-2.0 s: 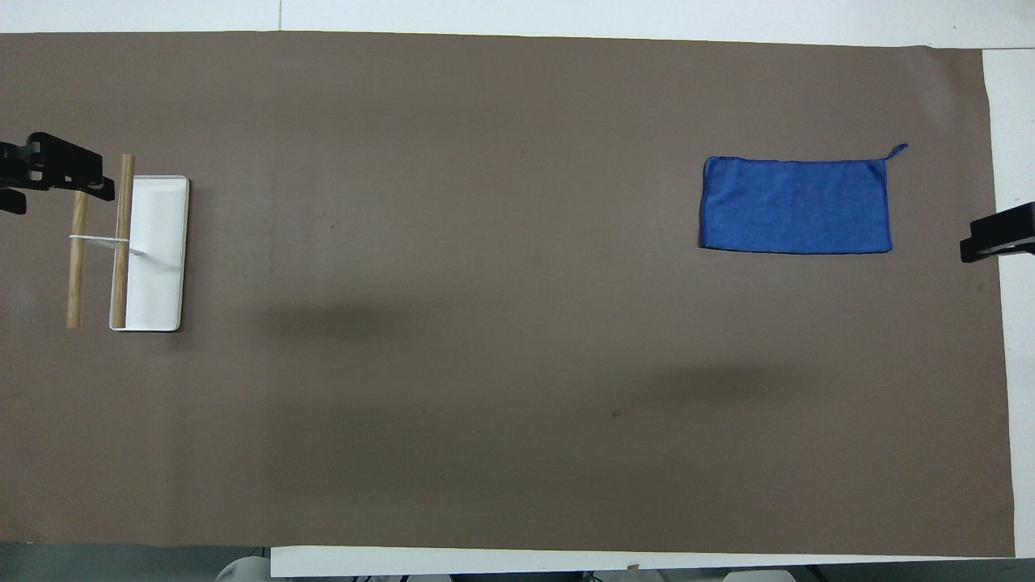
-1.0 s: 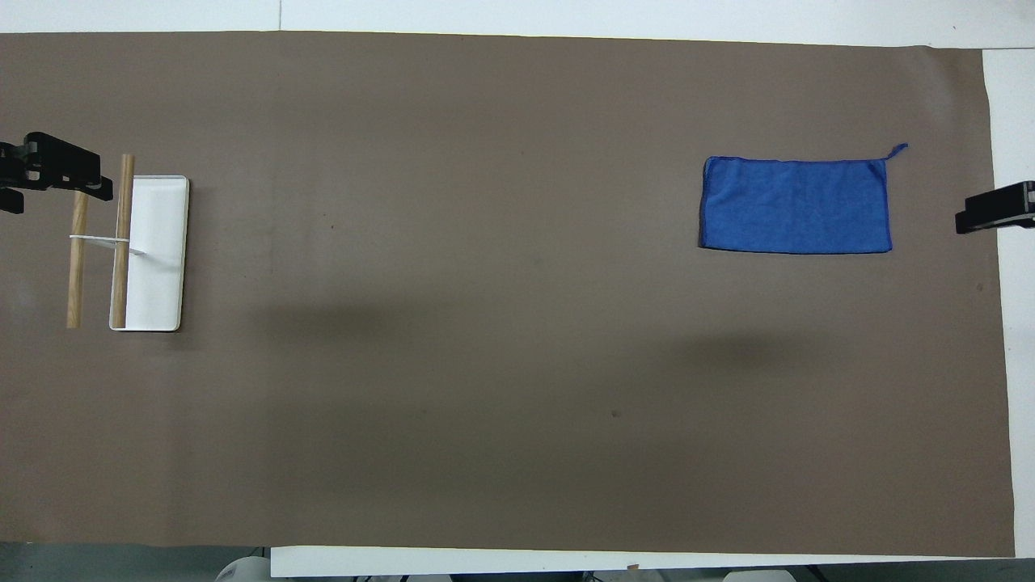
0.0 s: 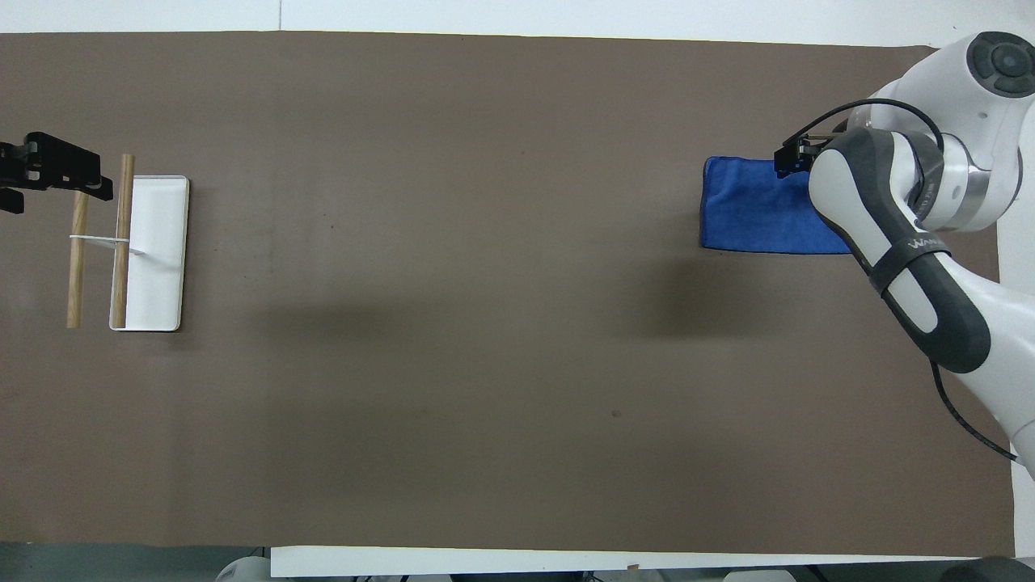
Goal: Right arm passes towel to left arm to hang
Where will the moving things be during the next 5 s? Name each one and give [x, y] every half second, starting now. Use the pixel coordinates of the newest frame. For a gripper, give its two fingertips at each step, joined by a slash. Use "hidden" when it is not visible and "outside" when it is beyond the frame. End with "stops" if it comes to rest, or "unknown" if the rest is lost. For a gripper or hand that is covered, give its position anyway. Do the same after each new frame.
blue towel: [796, 205] [796, 205] [795, 205] [789, 203] [754, 197] [678, 191] [577, 183] [481, 179] [421, 179] [396, 180] [385, 183]
robot's left gripper: [100, 189]/[16, 202] [100, 189]/[16, 202] [100, 189]/[16, 202] [100, 189]/[16, 202] [100, 189]/[16, 202] [98, 177]/[16, 196] [119, 119]/[66, 181] [173, 70]/[166, 158] [238, 41]/[252, 125] [282, 66]/[294, 146] [321, 108]/[328, 182]
robot's right gripper: [838, 175]/[780, 173] [821, 189]/[768, 188] [815, 196]/[771, 198] [799, 196]/[786, 197] [776, 184]/[773, 184] [693, 169]/[689, 168] [602, 161]/[599, 158] [503, 141]/[502, 137] [429, 148]/[429, 143] [424, 150]/[423, 145] [409, 155]/[408, 150]

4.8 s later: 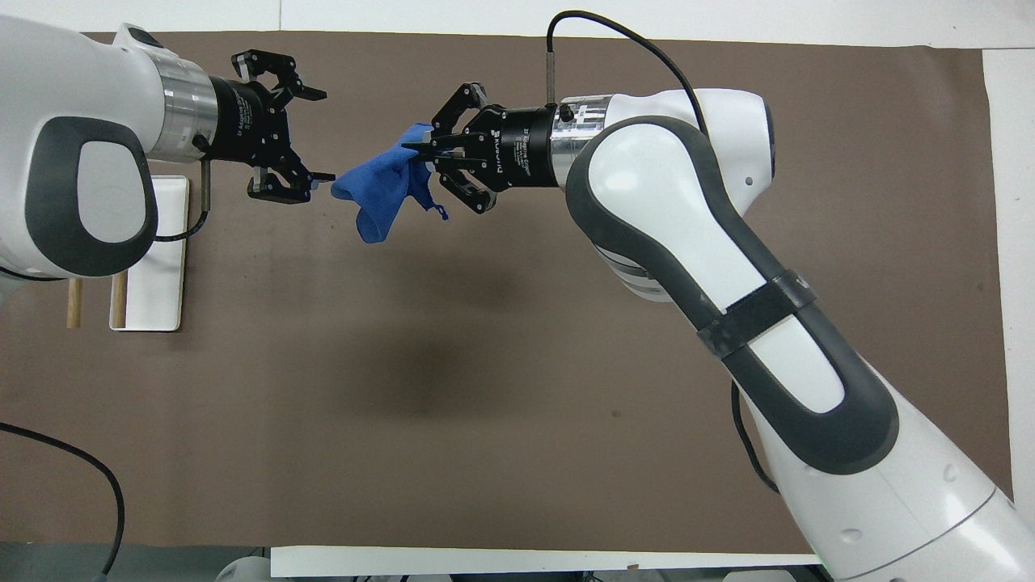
blue towel: [385, 183] [386, 183] [387, 183] [393, 183] [393, 182] [393, 181] [393, 181] [396, 199] [388, 204] [321, 181] [221, 164]
robot's left gripper: [315, 96]/[324, 171] [325, 132]/[325, 204] [320, 111]/[327, 186] [348, 135]/[352, 206] [351, 138]/[354, 205] [358, 163]/[359, 185] [356, 172]/[356, 174] [355, 172]/[355, 173] [346, 166]/[346, 168] [264, 138]/[265, 140] [141, 117]/[142, 119]
robot's right gripper: [409, 155]/[408, 150] [409, 155]/[408, 150] [409, 155]/[408, 150] [409, 154]/[408, 149] [409, 154]/[408, 149] [409, 154]/[408, 149] [409, 154]/[408, 149] [419, 176]/[411, 139] [474, 192]/[435, 127] [654, 140]/[594, 111] [864, 122]/[780, 120]

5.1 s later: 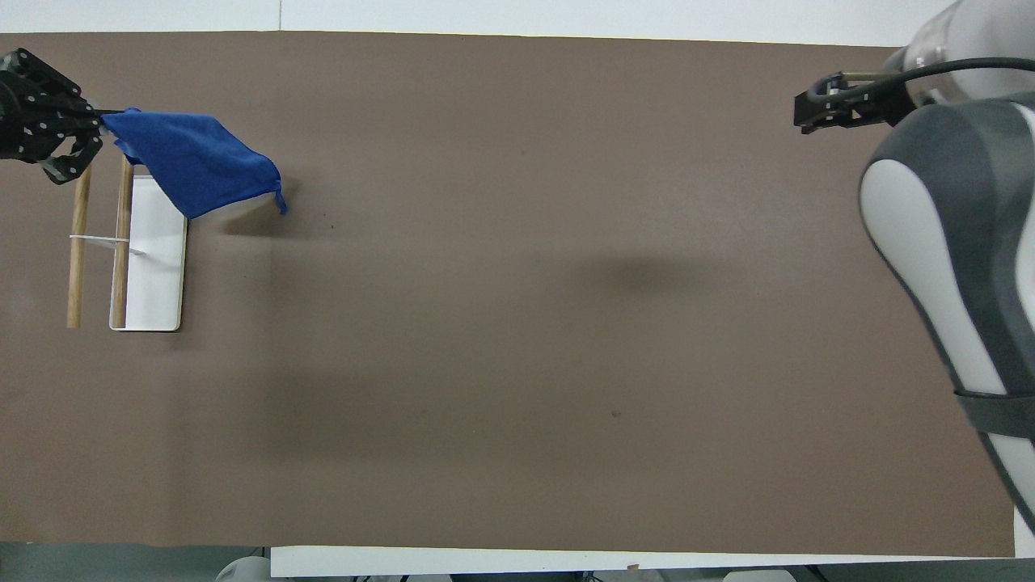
blue towel: [197, 162] [116, 173] [83, 179] [81, 186] [82, 194] [92, 205] [123, 213] stops
robot's left gripper: [113, 116]/[114, 118] outside outside outside outside outside outside outside [35, 196]/outside [130, 209]/[52, 226] [150, 222]/[67, 225]
robot's right gripper: [903, 128]/[815, 125] [1003, 155]/[912, 146] [1031, 167]/[936, 156] [1033, 200]/[942, 189] stops

